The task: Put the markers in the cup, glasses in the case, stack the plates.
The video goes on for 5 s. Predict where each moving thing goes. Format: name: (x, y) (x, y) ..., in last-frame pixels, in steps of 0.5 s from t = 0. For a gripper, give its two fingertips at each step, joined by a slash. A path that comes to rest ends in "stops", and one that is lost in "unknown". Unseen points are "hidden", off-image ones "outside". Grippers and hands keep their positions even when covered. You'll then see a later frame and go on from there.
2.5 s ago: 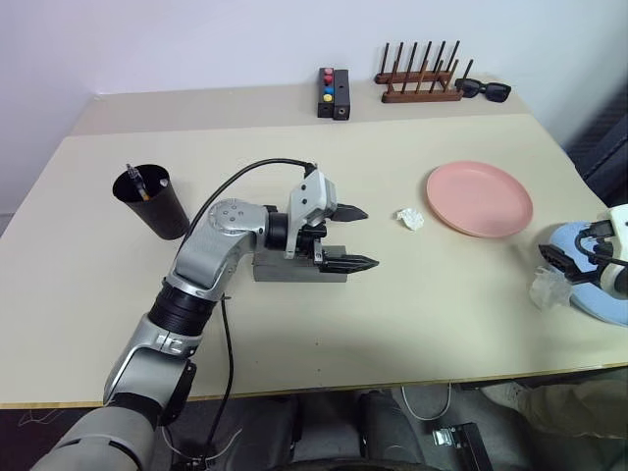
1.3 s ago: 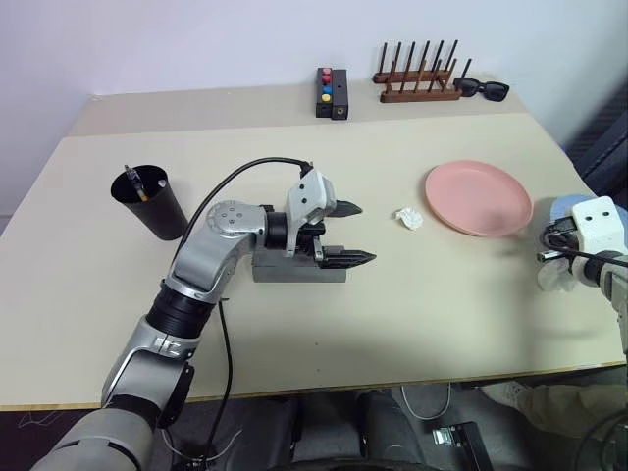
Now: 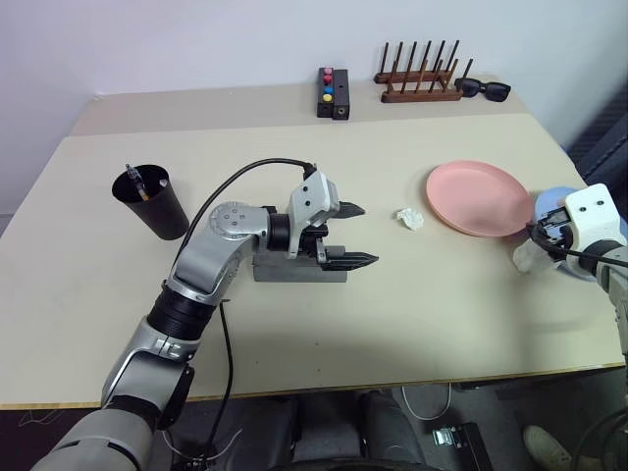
blue plate: (587, 234) (593, 236) (599, 235) (600, 236) (601, 236) (601, 236) (611, 238) (584, 188) (516, 172) (483, 190) (480, 195)
left gripper: (366, 212)/(380, 258) (364, 213)/(378, 259) (361, 215)/(376, 259) (361, 215)/(375, 260) (360, 215)/(375, 260) (359, 216)/(374, 261) (358, 216)/(372, 260) stops
right gripper: (537, 221)/(528, 227) (550, 228)/(543, 235) (554, 242)/(544, 245) (571, 243)/(552, 249) (586, 246)/(561, 254) (585, 249)/(563, 259) (578, 251)/(567, 256) (541, 209)/(538, 213) (484, 197)/(481, 203) (459, 209)/(454, 221) (486, 207)/(475, 224)

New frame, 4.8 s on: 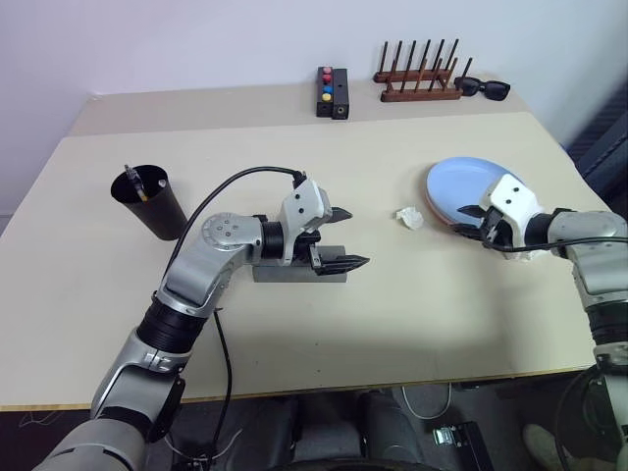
large crumpled white tissue: (525, 246) (525, 246) (525, 246) (522, 244) (550, 210) (497, 191) (481, 206) (481, 206) (478, 206) (482, 201) (483, 203)
small crumpled white tissue: (409, 219) (409, 219) (409, 219) (409, 219) (409, 219) (409, 219) (409, 219) (409, 219) (407, 217) (416, 201) (459, 155)
left gripper: (353, 216)/(370, 259) (353, 216)/(369, 260) (352, 220)/(367, 264) (349, 221)/(365, 265) (350, 221)/(366, 264) (350, 221)/(366, 265) (346, 223)/(362, 266) (345, 222)/(361, 265) (333, 221)/(351, 264) stops
right gripper: (457, 209)/(449, 227) (529, 203)/(514, 219) (529, 234)/(516, 247) (524, 244)/(516, 250) (551, 211)/(547, 215) (494, 190)/(487, 198) (451, 184)/(434, 205) (415, 210)/(399, 230) (402, 206)/(388, 224) (411, 195)/(408, 200) (460, 147)/(454, 152)

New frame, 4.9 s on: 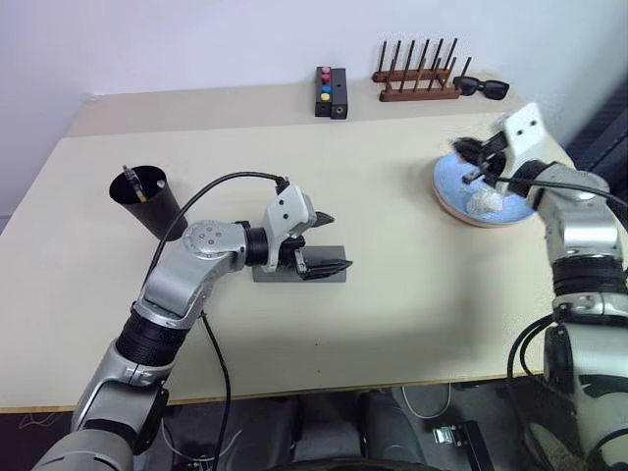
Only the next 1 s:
small crumpled white tissue: (461, 147) (450, 184) (454, 185)
left gripper: (335, 219)/(353, 262) (336, 219)/(354, 262) (284, 194)/(316, 226)
right gripper: (456, 140)/(452, 145) (477, 172)/(459, 179) (467, 179)/(443, 206)

